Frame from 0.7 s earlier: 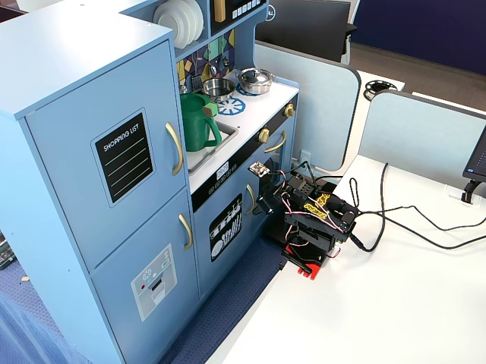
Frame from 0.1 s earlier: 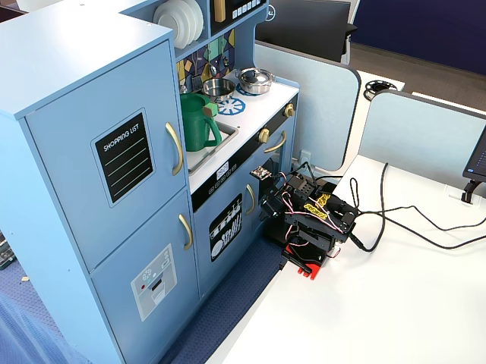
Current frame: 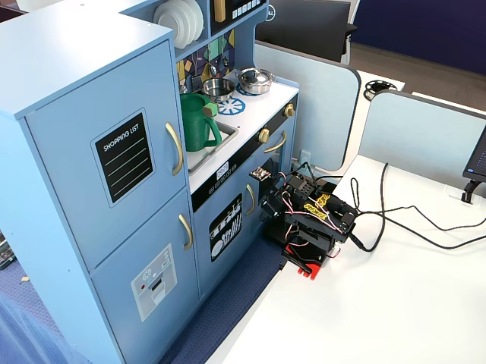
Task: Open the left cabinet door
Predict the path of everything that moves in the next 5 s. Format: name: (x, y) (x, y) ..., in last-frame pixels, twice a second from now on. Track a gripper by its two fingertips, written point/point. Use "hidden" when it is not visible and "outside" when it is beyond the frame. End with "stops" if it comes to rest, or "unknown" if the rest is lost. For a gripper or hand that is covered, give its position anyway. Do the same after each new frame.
blue cabinet door with shopping list: (115, 150) (115, 150) (115, 150) (115, 150) (115, 150) (119, 152) (125, 155) (128, 157) (131, 158) (140, 169) (143, 174)
black robot gripper: (260, 220)/(263, 216) (241, 193)/(243, 188) (222, 167)/(223, 159) (203, 160)/(205, 148) (185, 166)/(187, 150) (178, 174)/(178, 158) (186, 178)/(184, 161) (199, 167)/(198, 153) (211, 157)/(212, 145) (209, 179)/(208, 164) (208, 181)/(207, 168)

